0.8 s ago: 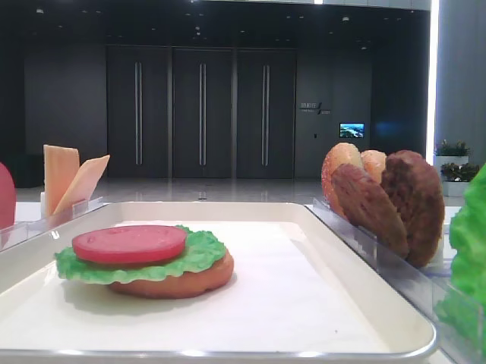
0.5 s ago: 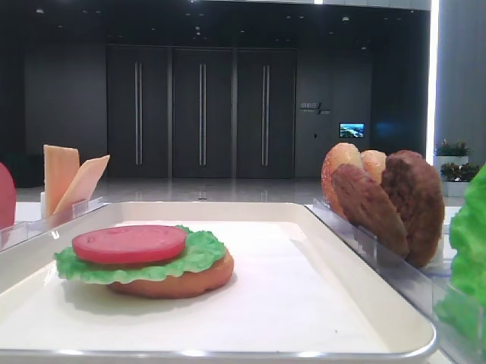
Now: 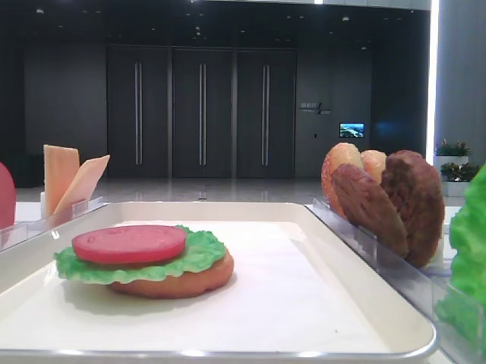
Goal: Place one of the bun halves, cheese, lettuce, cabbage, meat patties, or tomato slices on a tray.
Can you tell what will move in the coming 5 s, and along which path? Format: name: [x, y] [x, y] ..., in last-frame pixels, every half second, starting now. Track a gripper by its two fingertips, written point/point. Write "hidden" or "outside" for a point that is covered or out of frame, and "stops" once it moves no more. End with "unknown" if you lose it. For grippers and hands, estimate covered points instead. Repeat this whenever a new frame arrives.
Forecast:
brown meat patty: [370, 210] [370, 210] [370, 210] [370, 210] [370, 210] [370, 210] [370, 210] [370, 210] [370, 210] [371, 211] [357, 184]
black robot gripper: outside outside outside outside outside [312, 72]/[362, 77] [301, 126]/[351, 128] [321, 152]/[376, 148] [331, 171]/[390, 163] [340, 181]/[373, 175] [334, 157]/[353, 152]

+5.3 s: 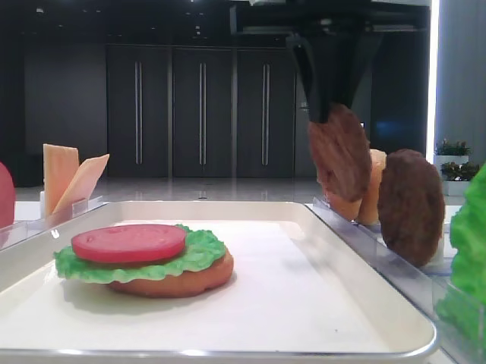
brown meat patty: [339, 152] [193, 107] [131, 70] [108, 146] [113, 185] [113, 209] [131, 224] [138, 230] stops
black robot gripper: [321, 123]/[339, 120] [186, 58]/[211, 66] [140, 20]/[161, 36] [121, 94]/[142, 113] [126, 133]/[149, 150] [126, 147]/[157, 169] [153, 100]/[204, 140] [262, 59]/[311, 69] [437, 69]/[478, 71] outside outside

